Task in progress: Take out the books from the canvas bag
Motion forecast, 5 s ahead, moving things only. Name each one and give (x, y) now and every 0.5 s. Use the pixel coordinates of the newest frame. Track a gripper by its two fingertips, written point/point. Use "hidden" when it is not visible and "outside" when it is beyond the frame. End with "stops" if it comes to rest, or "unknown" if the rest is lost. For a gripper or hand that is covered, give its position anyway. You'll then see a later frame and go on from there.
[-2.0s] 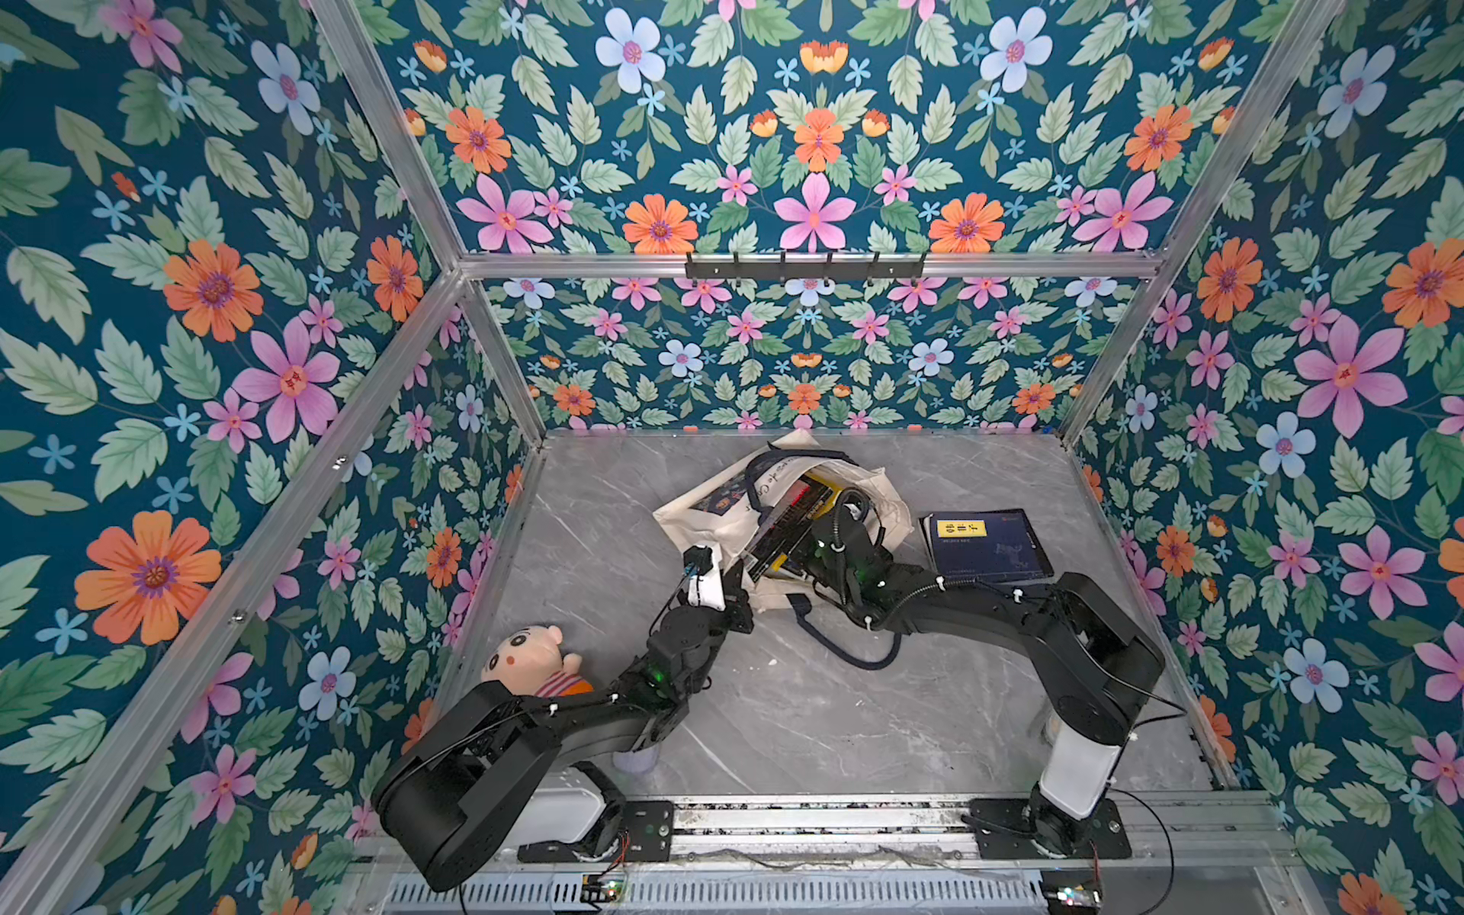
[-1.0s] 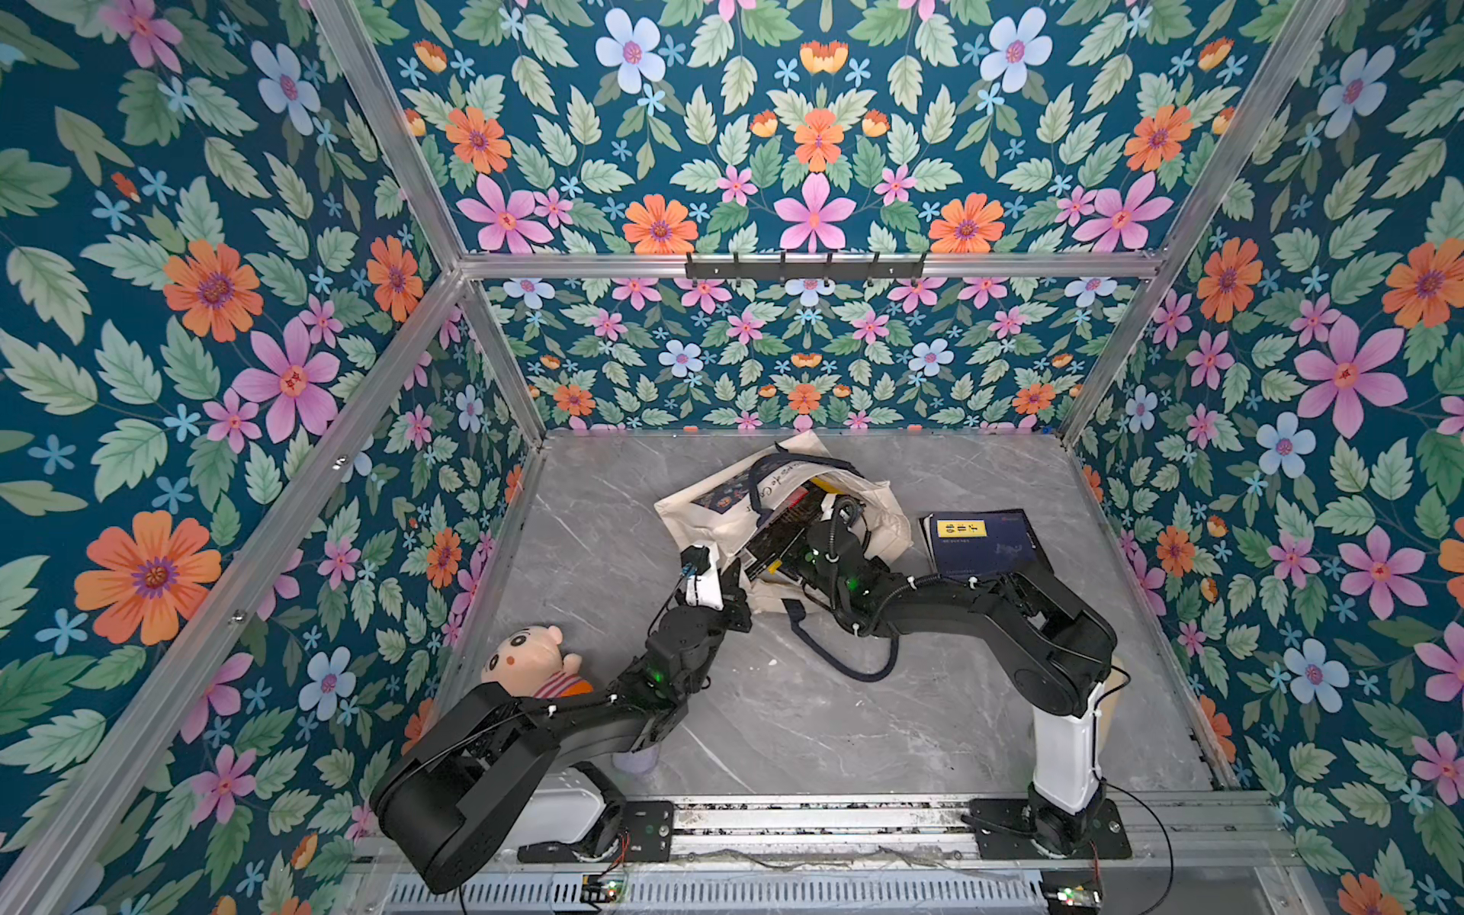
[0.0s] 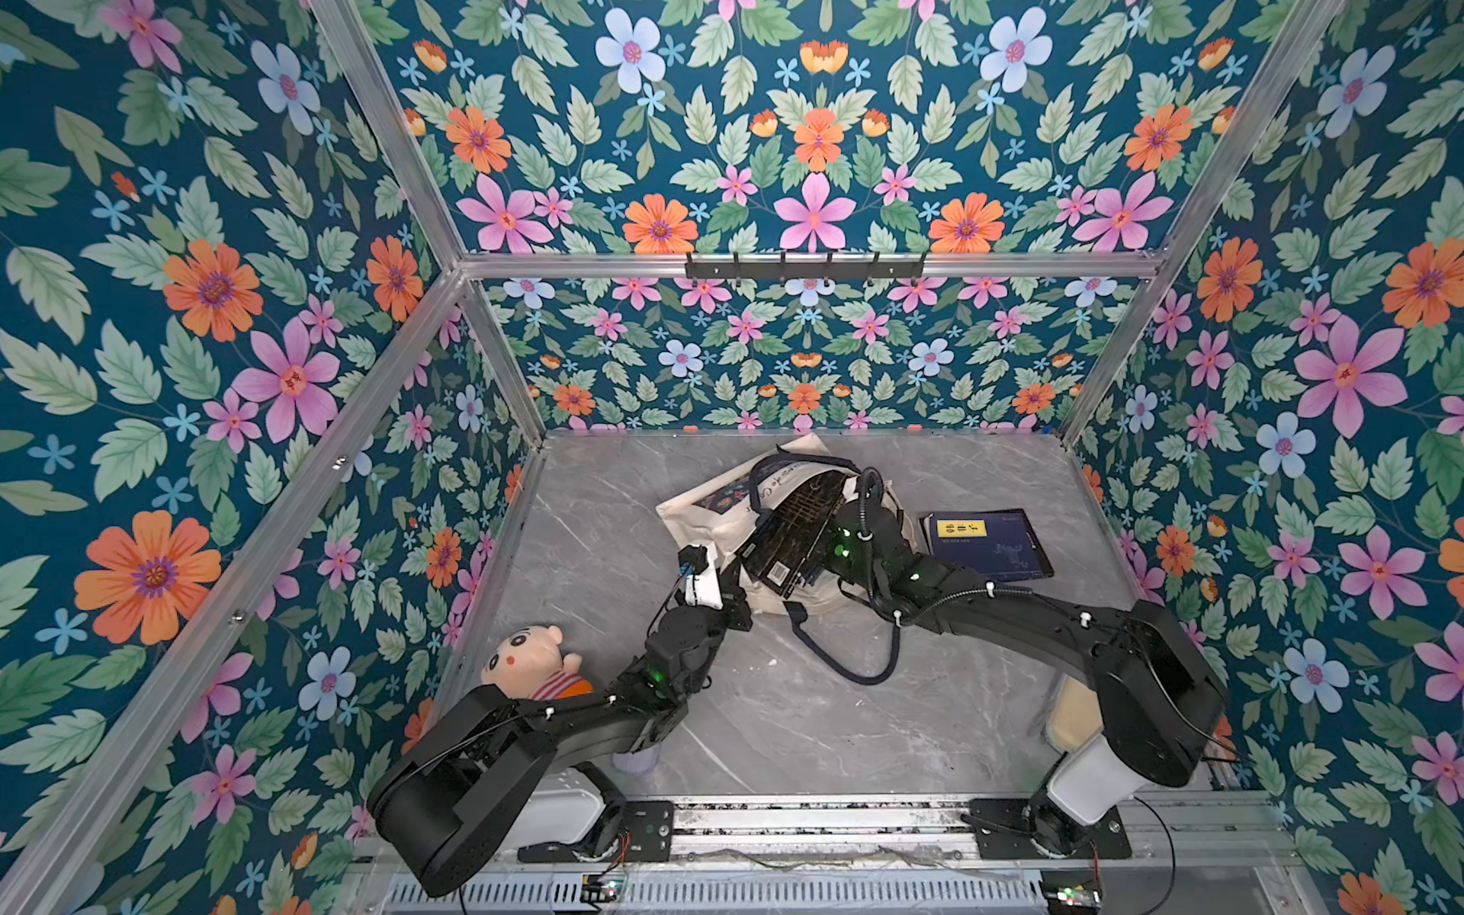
black book: (791, 531) (810, 540) (851, 542) (986, 551) (1034, 615) (1019, 637) (1007, 623) (996, 604) stops
right gripper: (810, 547)/(814, 535) (835, 551)/(839, 540) (887, 565)/(892, 551) (1006, 595)/(1011, 581) (1043, 638)/(1048, 624) (1029, 649)/(1033, 635) (1015, 630)/(1021, 616) (1004, 612)/(1013, 598) (999, 611)/(1015, 592) (986, 614)/(1009, 586) (907, 592)/(930, 565)

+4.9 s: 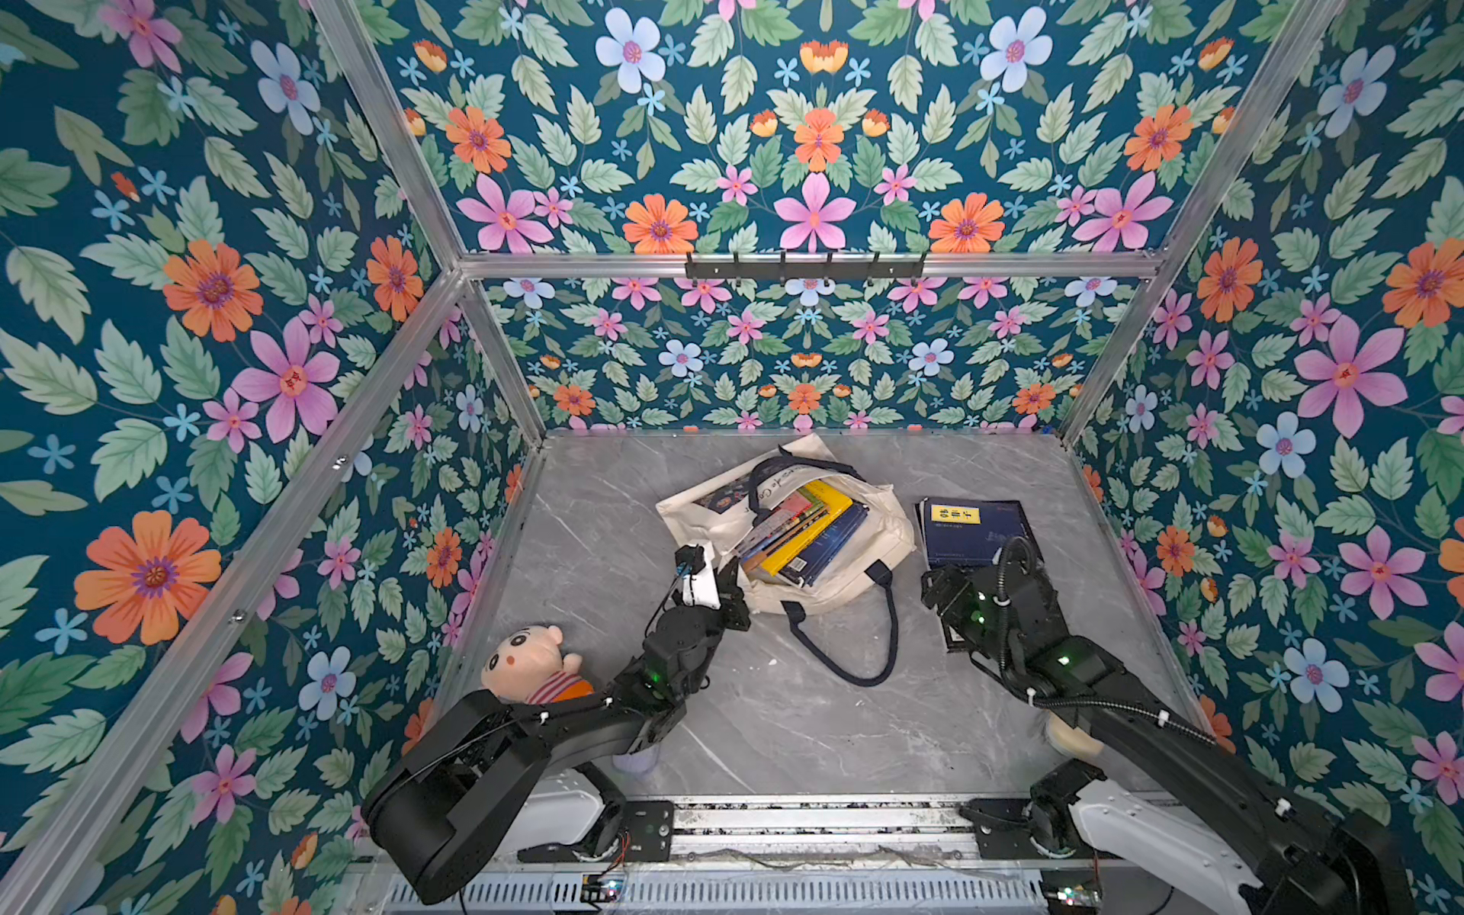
pink and red book: (782, 522) (782, 524) (781, 526) (780, 528) (777, 528) (775, 527) (772, 526) (774, 526) (778, 529) (790, 532) (816, 537)
right gripper: (924, 597)/(947, 570) (837, 574)/(860, 549) (800, 561)/(823, 535) (769, 550)/(792, 523) (761, 544)/(783, 520) (760, 540)/(777, 521) (758, 537)/(771, 523) (763, 537)/(772, 525) (780, 541)/(786, 530) (803, 548)/(807, 536) (833, 556)/(836, 543)

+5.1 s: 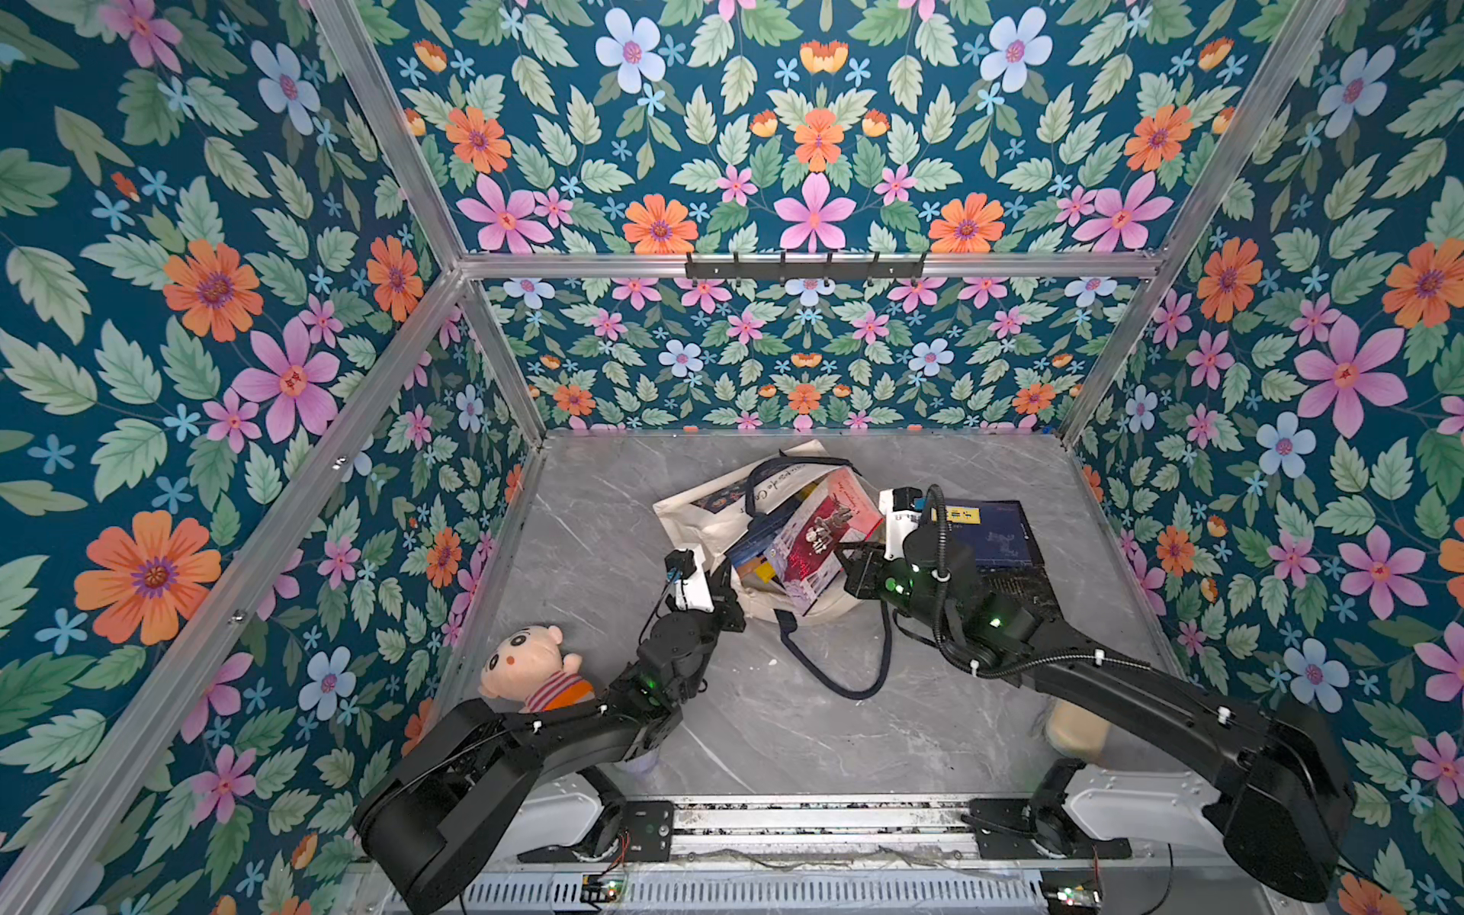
pink and red book: (821, 538) (929, 524) (1002, 572) (993, 588) stops
right gripper: (839, 558)/(842, 544) (938, 556)/(940, 542) (1006, 604)/(1011, 590) (1000, 611)/(1006, 597) (1001, 609)/(1008, 596) (1002, 607)/(1009, 595) (1002, 611)/(1017, 592) (987, 600)/(1010, 579) (912, 580)/(935, 558) (827, 567)/(852, 543) (784, 552)/(808, 527)

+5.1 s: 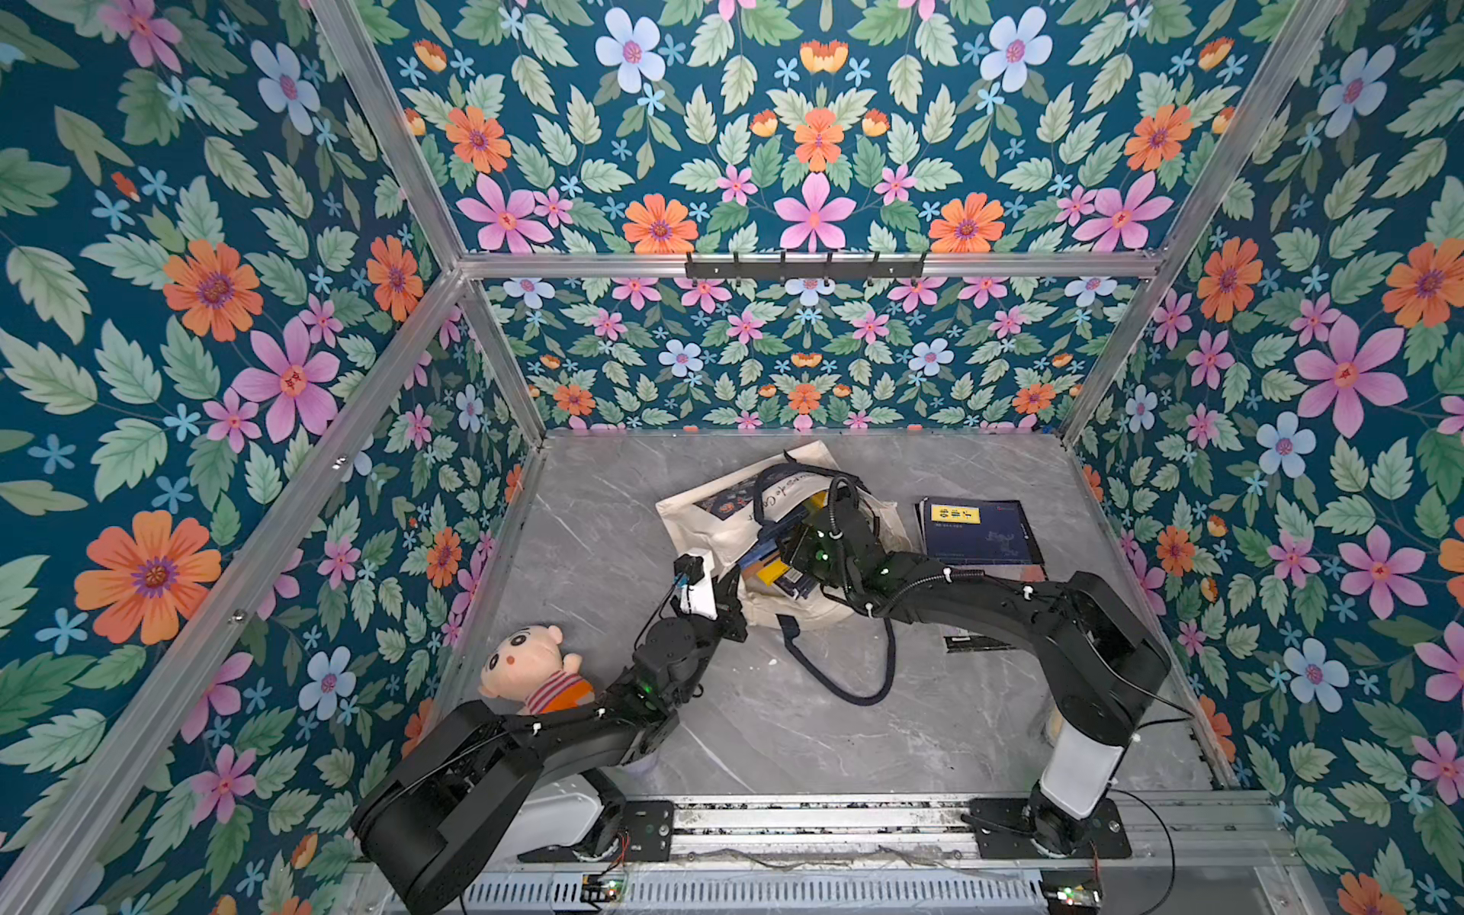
cream canvas bag: (787, 535) (787, 535) (786, 534) (777, 529) (761, 521) (748, 520) (734, 522) (725, 524) stops
yellow and blue book: (794, 535) (794, 535) (793, 535) (789, 534) (776, 530) (766, 526) (755, 526) stops
dark blue book: (819, 556) (819, 556) (818, 555) (813, 549) (798, 541) (787, 535) (776, 533) stops
right gripper: (778, 549)/(801, 524) (771, 548)/(794, 522) (765, 546)/(787, 521) (761, 542)/(779, 519) (756, 541)/(772, 518) (751, 535)/(767, 512) (744, 534)/(758, 511) (743, 533)/(756, 510) (761, 547)/(775, 523) (781, 551)/(792, 526) (803, 519)/(800, 496)

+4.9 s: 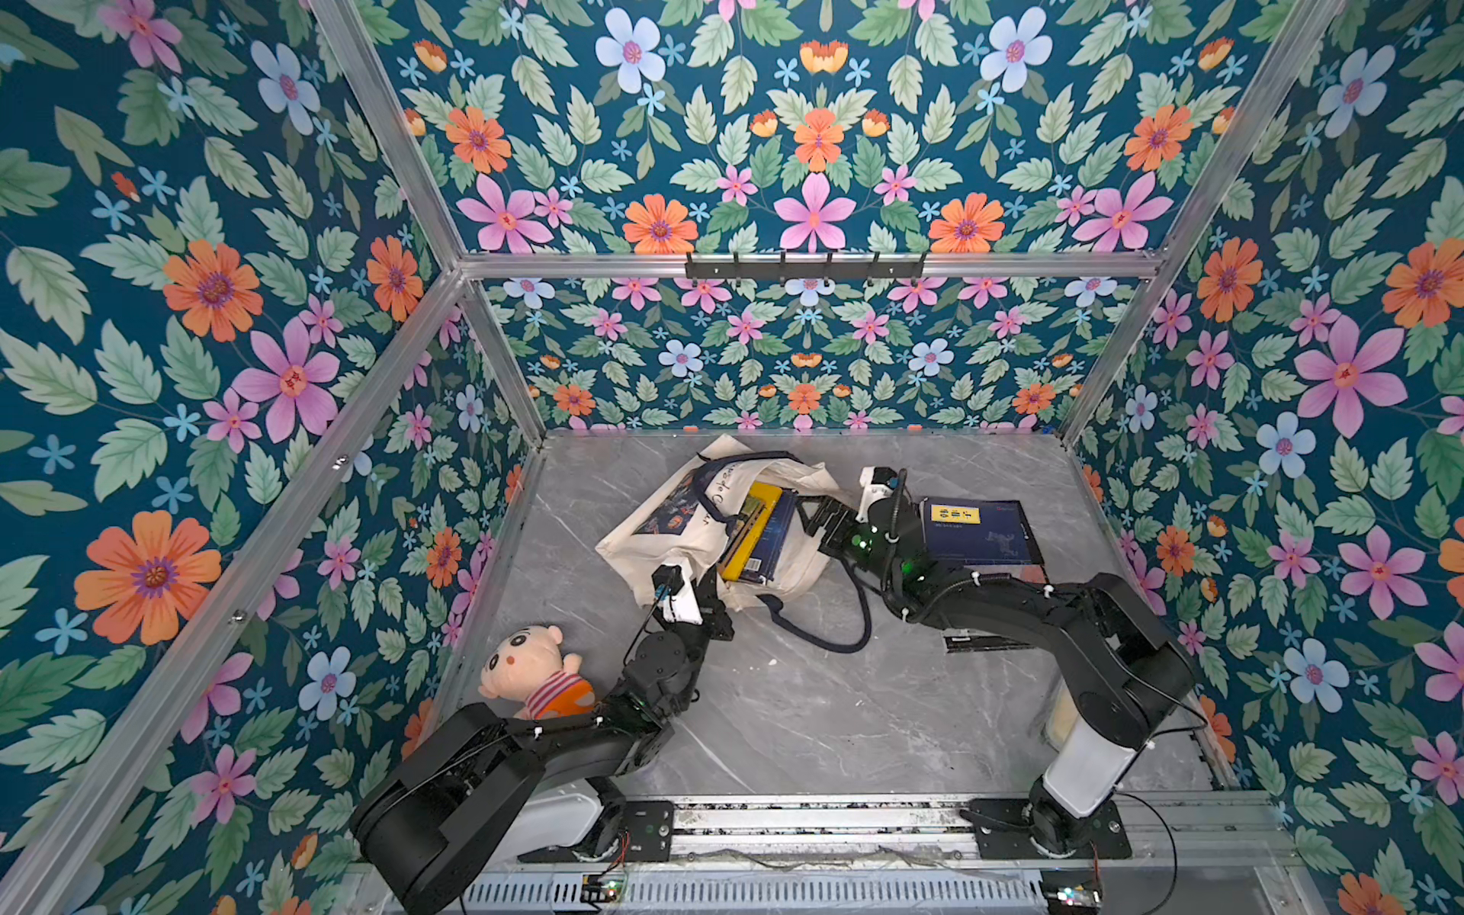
cream canvas bag: (723, 526) (723, 526) (723, 526) (739, 528) (777, 543) (776, 548) (778, 549) (781, 548) (784, 545) (785, 541) (781, 529)
yellow and blue book: (746, 531) (746, 531) (746, 531) (757, 531) (785, 541) stops
dark blue book: (769, 535) (769, 535) (769, 535) (780, 542) (812, 566) (812, 571) (813, 572) (815, 571) (816, 568) (817, 564) (815, 552)
right gripper: (803, 522)/(801, 499) (805, 508)/(798, 485) (814, 508)/(808, 494) (844, 512)/(839, 501) (889, 549)/(887, 535) (858, 581)/(862, 556) (798, 606)/(812, 581) (772, 593)/(793, 568) (779, 587)/(799, 562) (780, 582)/(801, 557) (784, 570)/(804, 547)

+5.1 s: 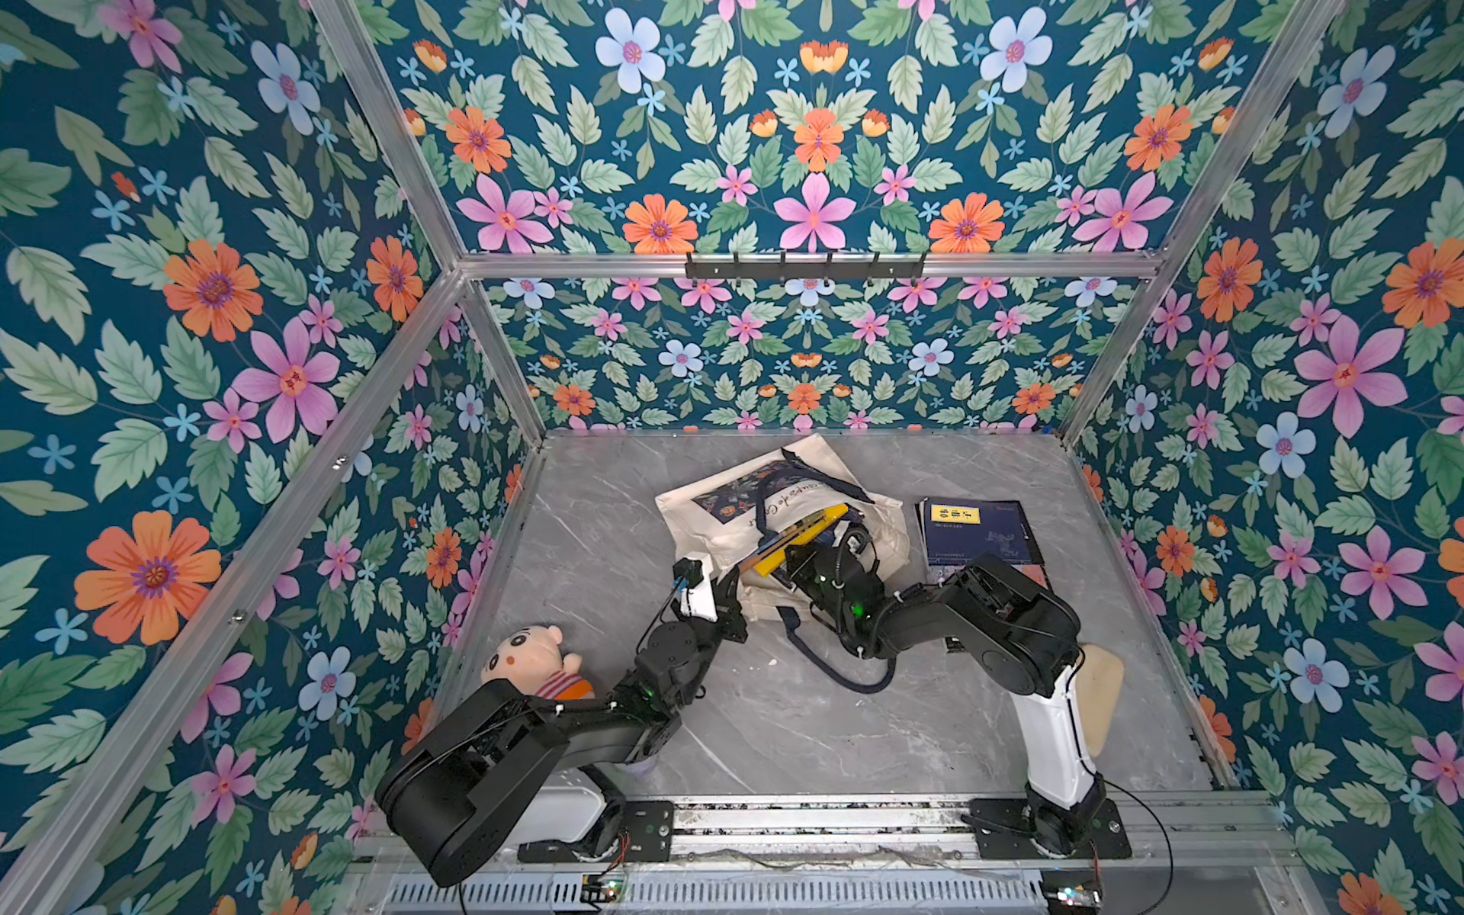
right gripper: (785, 567)/(805, 544) (800, 573)/(818, 548) (817, 576)/(836, 551) (815, 567)/(833, 544) (811, 566)/(829, 543) (802, 575)/(821, 553) (772, 590)/(791, 571) (769, 568)/(788, 550) (772, 560)/(791, 542) (775, 553)/(794, 535) (778, 547)/(796, 528)

